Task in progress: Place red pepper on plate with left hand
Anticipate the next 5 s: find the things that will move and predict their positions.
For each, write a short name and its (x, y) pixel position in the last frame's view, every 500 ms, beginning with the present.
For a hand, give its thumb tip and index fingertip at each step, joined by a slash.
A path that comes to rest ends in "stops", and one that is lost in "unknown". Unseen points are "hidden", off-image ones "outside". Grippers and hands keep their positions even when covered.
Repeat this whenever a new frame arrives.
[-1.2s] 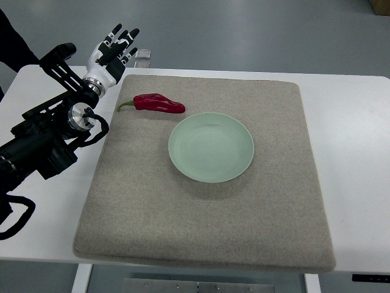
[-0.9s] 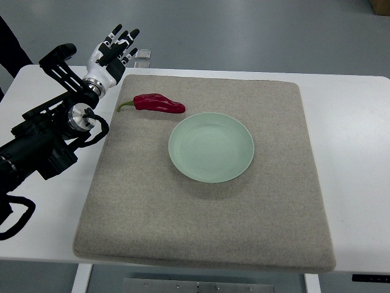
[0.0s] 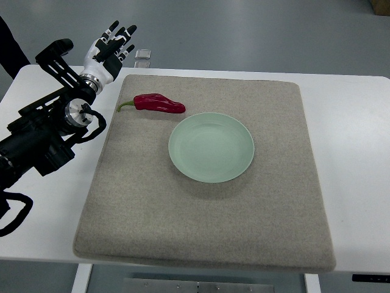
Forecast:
black and white robot hand: (135, 27)/(117, 22) (152, 46)/(137, 27) (165, 65)/(155, 35) (161, 86)/(163, 55) (156, 107)/(170, 75) (154, 120)/(175, 87) (154, 123)/(175, 91) (157, 128)/(176, 99) (161, 124)/(178, 99) (161, 119)/(175, 100) (163, 115)/(172, 105)

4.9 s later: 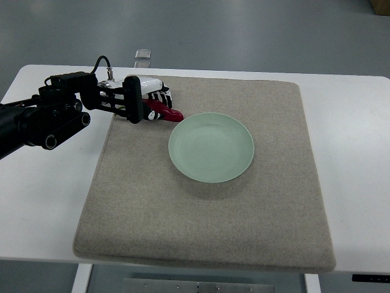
red pepper: (155, 109) (161, 102) (195, 116) (212, 129) (215, 132) stops
black and white robot hand: (161, 117)/(171, 106) (168, 110)/(177, 100) (201, 124)/(211, 115) (218, 138)/(228, 128) (217, 145)/(235, 128) (205, 121)/(220, 99) (191, 94)/(201, 72) (177, 66)/(175, 47) (162, 37)/(150, 22) (150, 19)/(132, 7) (140, 17)/(126, 5)

